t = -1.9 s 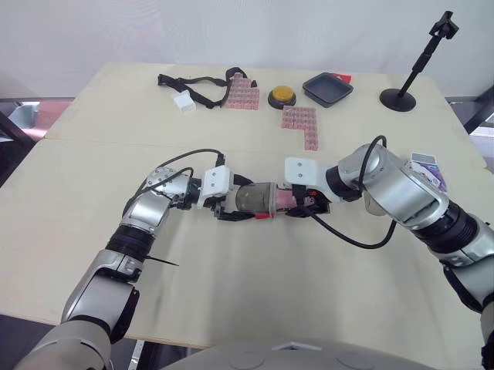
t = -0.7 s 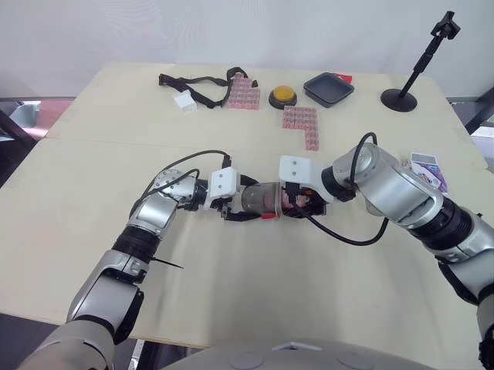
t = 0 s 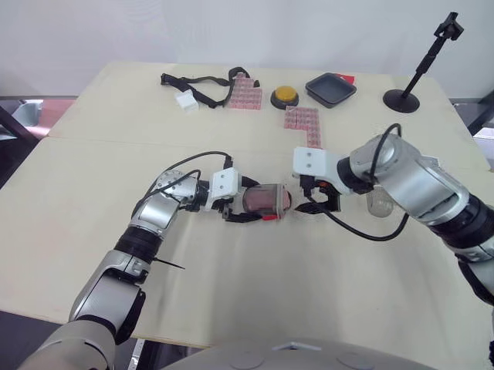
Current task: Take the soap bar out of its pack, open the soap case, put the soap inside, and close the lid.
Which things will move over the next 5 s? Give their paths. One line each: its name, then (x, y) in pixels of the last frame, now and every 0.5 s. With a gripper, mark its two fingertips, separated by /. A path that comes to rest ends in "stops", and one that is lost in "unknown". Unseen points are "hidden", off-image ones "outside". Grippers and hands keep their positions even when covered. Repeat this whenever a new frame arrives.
pink soap bar: (268, 200) (267, 202) (267, 202) (278, 202) (284, 201) (272, 201) (265, 200) (265, 199) (269, 197) (276, 193) (280, 195)
translucent grey soap case with red tab: (264, 201) (263, 203) (263, 202) (260, 203) (259, 202) (261, 201) (261, 200) (261, 200) (265, 197) (271, 193) (275, 195)
left gripper: (261, 184)/(262, 217) (260, 187)/(262, 219) (260, 187)/(261, 219) (257, 187)/(259, 219) (256, 187)/(258, 218) (258, 186)/(260, 218) (259, 185)/(260, 217) (259, 184)/(260, 217) (262, 181)/(264, 215) (269, 177)/(270, 211) (273, 178)/(276, 213)
right gripper: (298, 173)/(294, 209) (299, 194)/(299, 204) (289, 199)/(289, 202) (301, 197)/(301, 200) (318, 196)/(318, 199) (303, 198)/(303, 201) (291, 200)/(291, 203) (302, 201)/(302, 204) (309, 209)/(309, 212) (306, 221)/(306, 224) (286, 205)/(284, 206)

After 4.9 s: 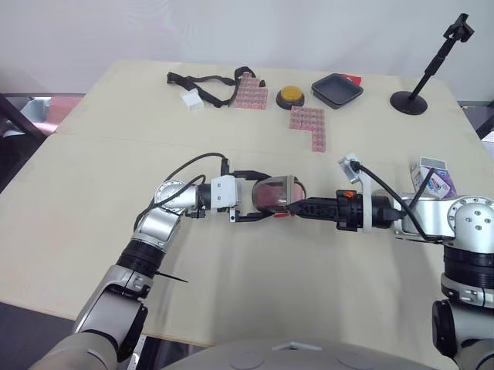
pink soap bar: (279, 194) (283, 197) (283, 196) (283, 195) (284, 194) (286, 196) (302, 194) (320, 191) (315, 192) (309, 191) (305, 192)
translucent grey soap case with red tab: (275, 195) (278, 197) (278, 196) (278, 195) (279, 195) (281, 197) (297, 194) (314, 192) (308, 195) (303, 193) (299, 194)
left gripper: (272, 177)/(275, 213) (276, 179)/(279, 214) (276, 178)/(279, 214) (276, 178)/(279, 213) (276, 177)/(280, 213) (275, 177)/(277, 216) (268, 175)/(271, 210) (278, 171)/(284, 203) (295, 173)/(301, 208) stops
right gripper: (288, 206)/(286, 208) (279, 202)/(275, 199) (279, 203)/(274, 200) (276, 201)/(272, 199) (277, 202)/(273, 203) (280, 205)/(276, 206) (300, 199)/(296, 206) (323, 189)/(319, 206) (314, 191)/(311, 208) (309, 188)/(306, 205) (306, 189)/(304, 205)

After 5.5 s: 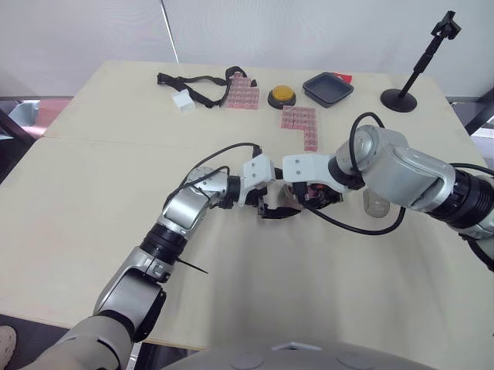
pink soap bar: (304, 193) (304, 193) (303, 193) (303, 192) (297, 196) (272, 212) (275, 213) (278, 214) (278, 213) (279, 212) (288, 216)
translucent grey soap case with red tab: (299, 195) (299, 195) (299, 194) (302, 193) (296, 197) (272, 213) (276, 214) (279, 215) (279, 215) (279, 213) (289, 217)
left gripper: (296, 175)/(302, 211) (298, 172)/(304, 207) (296, 178)/(300, 203) (296, 182)/(300, 203) (289, 186)/(293, 207) (264, 200)/(269, 225) (268, 201)/(273, 226) (271, 203)/(276, 227) (271, 202)/(277, 227) (272, 201)/(278, 225) (281, 204)/(286, 230)
right gripper: (305, 190)/(303, 207) (305, 190)/(303, 207) (304, 190)/(302, 207) (303, 187)/(300, 207) (299, 180)/(296, 213) (306, 202)/(303, 237) (312, 204)/(304, 240) (324, 201)/(312, 234) (366, 189)/(343, 211) (381, 198)/(370, 212) (378, 205)/(367, 207)

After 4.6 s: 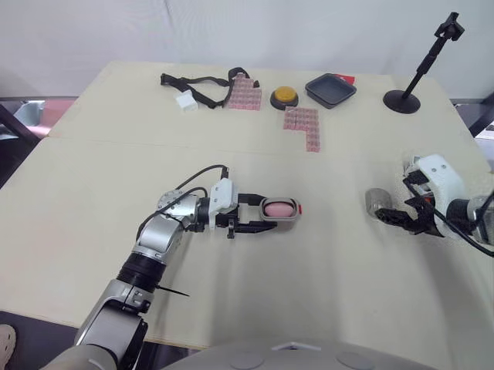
pink soap bar: (279, 211) (288, 216) (289, 214) (289, 213) (289, 213) (290, 209) (293, 207) (299, 211) stops
translucent grey soap case with red tab: (279, 213) (289, 216) (289, 215) (290, 214) (290, 214) (291, 211) (293, 209) (299, 213) stops
clear ribbed soap case lid: (379, 203) (380, 205) (380, 206) (379, 205) (377, 203) (349, 183) (322, 173) (303, 198) (302, 204) stops
left gripper: (272, 200)/(278, 225) (281, 204)/(286, 229) (282, 203)/(287, 227) (282, 202)/(287, 227) (283, 201)/(288, 226) (283, 198)/(288, 222) (286, 197)/(290, 220) (292, 200)/(297, 224) stops
right gripper: (384, 200)/(375, 213) (377, 205)/(366, 205) (373, 203)/(361, 201) (375, 204)/(366, 207) (375, 203)/(367, 208) (353, 181)/(346, 194) (331, 167)/(326, 188) (311, 186)/(313, 210) (310, 193)/(313, 217) (307, 194)/(310, 217) (317, 195)/(319, 223)

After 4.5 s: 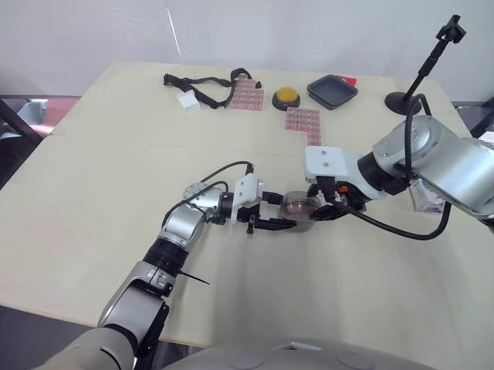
pink soap bar: (299, 211) (299, 211) (299, 212) (299, 212) (297, 212) (295, 203) (294, 198) stops
translucent grey soap case with red tab: (299, 214) (299, 215) (299, 215) (299, 215) (298, 214) (296, 206) (295, 201) stops
clear ribbed soap case lid: (300, 206) (300, 207) (300, 208) (299, 209) (297, 209) (295, 200) (293, 195) (292, 191) stops
left gripper: (292, 200)/(297, 224) (292, 201)/(297, 225) (292, 201)/(298, 225) (293, 201)/(298, 225) (291, 201)/(296, 225) (289, 194)/(294, 216) (287, 190)/(293, 211) stops
right gripper: (307, 194)/(310, 217) (317, 195)/(319, 223) (327, 196)/(328, 229) (337, 197)/(337, 234) (334, 216)/(333, 230) (323, 231)/(323, 235) (307, 222)/(307, 225) (289, 207)/(289, 210) (290, 204)/(290, 206) (294, 203)/(294, 206) (298, 203)/(298, 205)

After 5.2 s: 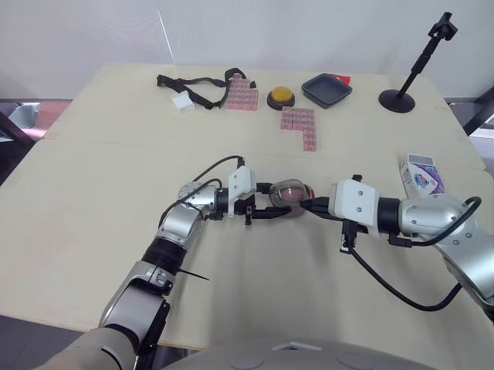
translucent grey soap case with red tab: (293, 200) (293, 200) (293, 201) (293, 202) (293, 202) (293, 202) (293, 202) (291, 202) (291, 203) (290, 206) (289, 209)
left gripper: (286, 190)/(292, 210) (286, 190)/(292, 210) (286, 190)/(292, 211) (286, 190)/(292, 212) (286, 191)/(292, 212) (286, 191)/(292, 212) (286, 191)/(292, 213) (285, 192)/(290, 213) (285, 192)/(290, 214) (283, 195)/(288, 216) (281, 197)/(286, 218)
right gripper: (299, 203)/(299, 205) (290, 197)/(290, 200) (280, 192)/(280, 194) (273, 188)/(273, 190) (280, 190)/(280, 192) (290, 184)/(290, 186) (298, 180)/(298, 182) (305, 187)/(305, 189) (318, 188)/(318, 191) (329, 195)/(326, 212) (333, 204)/(327, 234)

